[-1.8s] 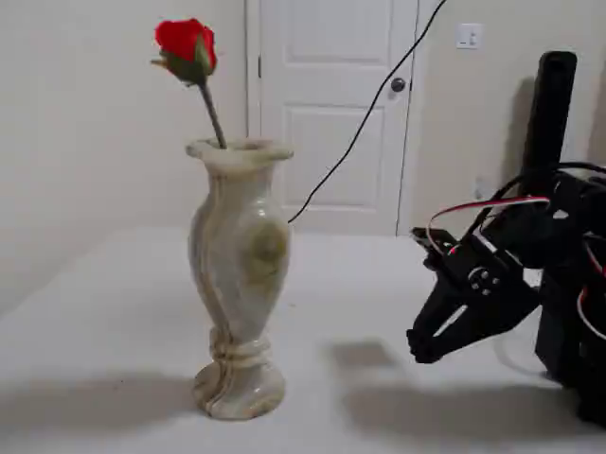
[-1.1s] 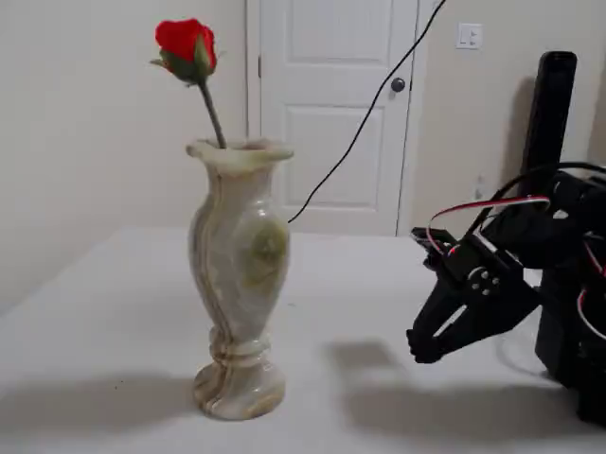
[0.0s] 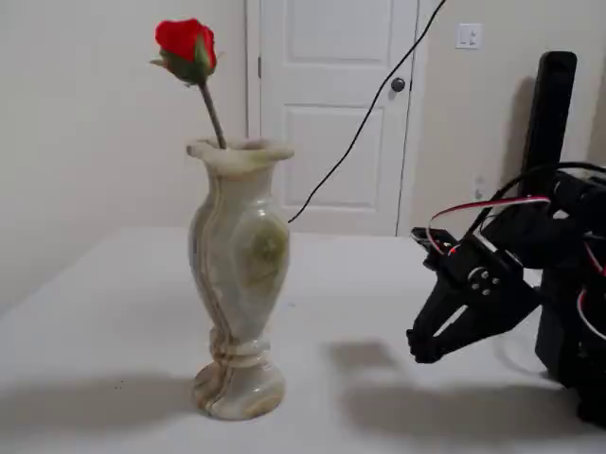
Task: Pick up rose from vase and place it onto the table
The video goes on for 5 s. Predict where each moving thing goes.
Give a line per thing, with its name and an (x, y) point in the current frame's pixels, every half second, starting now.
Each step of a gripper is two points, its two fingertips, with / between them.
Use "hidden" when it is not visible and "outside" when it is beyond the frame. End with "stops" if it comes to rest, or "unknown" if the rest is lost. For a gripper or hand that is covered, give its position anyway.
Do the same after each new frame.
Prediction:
red rose with green stem: (211, 123) (211, 123) (211, 123) (211, 123) (211, 123) (211, 123) (225, 79) (279, 16) (326, 24) (351, 67) (337, 148)
gripper: (415, 358)/(415, 358) (415, 358)/(415, 358) (429, 379)/(429, 379) (348, 218)/(349, 227) (274, 90)/(264, 89) (201, 96)/(182, 92) (201, 56)/(199, 56) outside outside (334, 19)/(333, 19) (310, 121)/(310, 121)

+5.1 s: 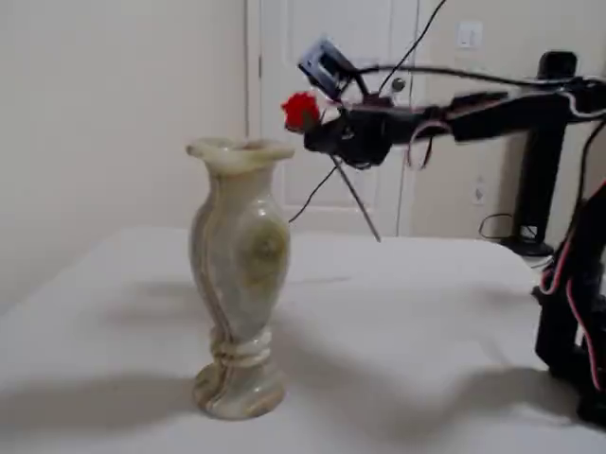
red rose with green stem: (334, 165) (334, 178) (335, 215) (341, 257) (343, 291) (317, 296) (296, 300) stops
gripper: (309, 134)/(308, 135) (306, 152)/(306, 153) (303, 180)/(302, 180) (296, 238)/(296, 238) (288, 293)/(287, 293) (280, 277)/(252, 312) (274, 230)/(250, 245) (321, 201)/(318, 200) (391, 233)/(390, 233) (423, 336)/(423, 335) (423, 337)/(422, 336)

